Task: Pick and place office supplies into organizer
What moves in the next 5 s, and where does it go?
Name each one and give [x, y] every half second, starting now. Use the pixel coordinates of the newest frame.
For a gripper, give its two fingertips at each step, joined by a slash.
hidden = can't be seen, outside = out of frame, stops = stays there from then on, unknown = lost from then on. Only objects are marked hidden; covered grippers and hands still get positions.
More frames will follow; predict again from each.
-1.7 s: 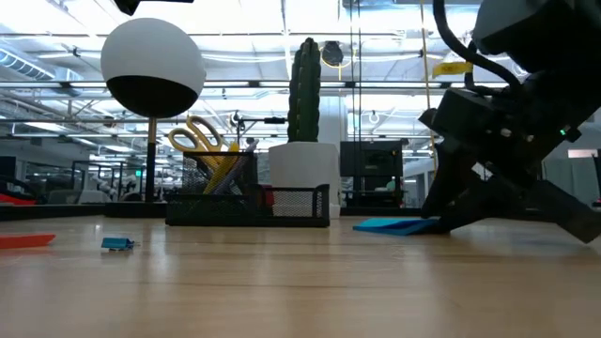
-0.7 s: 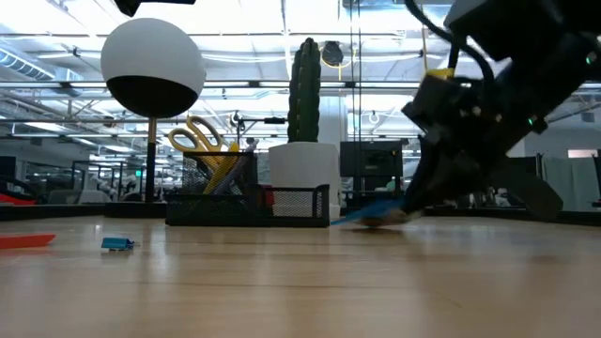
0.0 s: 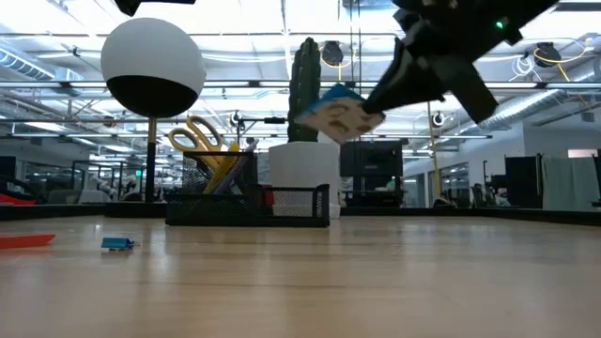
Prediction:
blue sticky note pad: [339, 115] [319, 138] [300, 161] [294, 181] [293, 197] [294, 205] [294, 213] stops
robot's right gripper: [371, 107]/[371, 107] [328, 125]/[328, 125] [321, 157]/[321, 157] [317, 166]/[317, 166] [319, 183]/[319, 178] [314, 168]/[313, 157] [312, 100]/[314, 91] [343, 38]/[347, 32] [356, 35]/[361, 28] [317, 39]/[319, 35] [308, 33]/[309, 30]

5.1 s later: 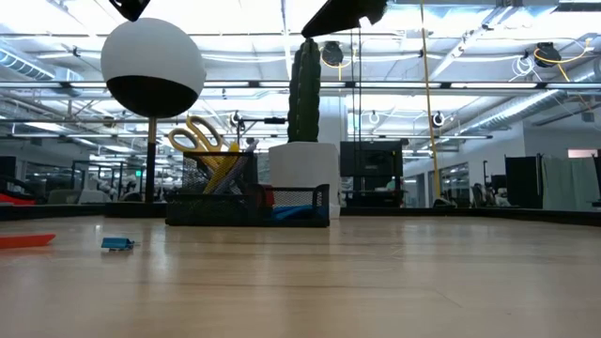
robot's left gripper: outside outside outside [190, 43]/[182, 33] [176, 63]/[161, 55] [131, 86]/[103, 83] [135, 113]/[103, 116] [123, 151]/[85, 157] [139, 181]/[105, 187] [129, 209]/[94, 214] [139, 214]/[103, 220]
robot's right gripper: [307, 33]/[308, 30] outside outside stops

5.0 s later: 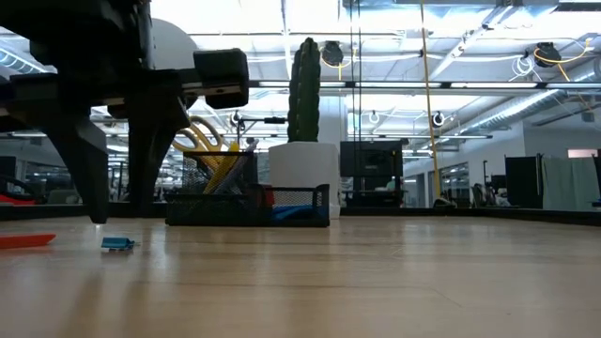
blue binder clip: [118, 244] [128, 237] [137, 240] [149, 240] [158, 239] [158, 239] [158, 239] [158, 239] [158, 239] [194, 236] [217, 234]
robot's left gripper: [139, 214]/[103, 220] [132, 241]/[96, 246] [146, 241]/[112, 246] [178, 234]/[144, 242] [199, 224]/[167, 232] [192, 222]/[170, 222] [188, 224]/[174, 226] [167, 228]/[153, 230] [162, 229]/[148, 231] [163, 238]/[149, 241] [165, 246]/[151, 249]

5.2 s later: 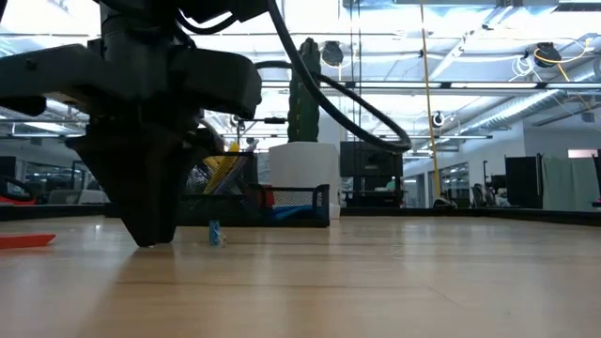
blue binder clip: [217, 234] [217, 234] [217, 234] [217, 234] [217, 234] [217, 234] [217, 234] [217, 234] [219, 234] [227, 231] [231, 207]
robot's left gripper: [165, 247]/[148, 250] [183, 238]/[165, 243] [196, 235]/[175, 241] [225, 219]/[203, 224] [200, 215]/[175, 217] [202, 236]/[175, 240] [217, 234]/[190, 238] [232, 231]/[206, 235] [227, 231]/[201, 235] [231, 229]/[227, 230] [237, 226]/[236, 226]

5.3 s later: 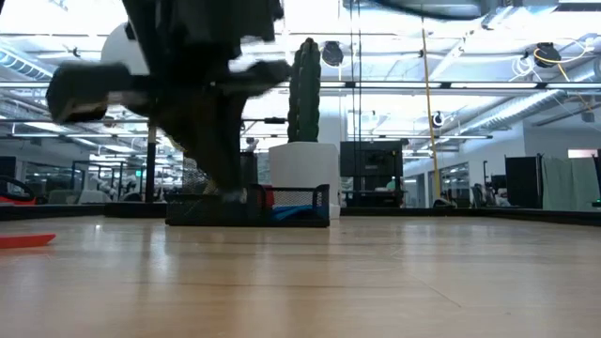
blue binder clip: [233, 193] [223, 161] [224, 169] [229, 182] [226, 210] [224, 215] stops
robot's left gripper: [236, 188]/[235, 188] [224, 155]/[224, 155] [228, 165]/[228, 165] [230, 173]/[230, 173] [233, 171]/[228, 177] [224, 175]/[213, 179] [192, 170]/[185, 172] [94, 168]/[88, 168] [51, 168]/[45, 167] [13, 167]/[6, 166] outside

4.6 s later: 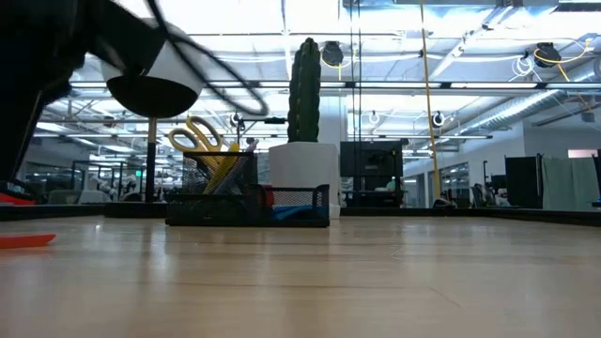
robot's left gripper: [8, 174]/[1, 174] outside outside [24, 166]/[15, 148] [34, 164]/[20, 140] [38, 158]/[32, 148] [41, 160]/[35, 147] [42, 163]/[38, 143] [34, 189]/[28, 181] [10, 246]/outside [14, 255]/[4, 262]

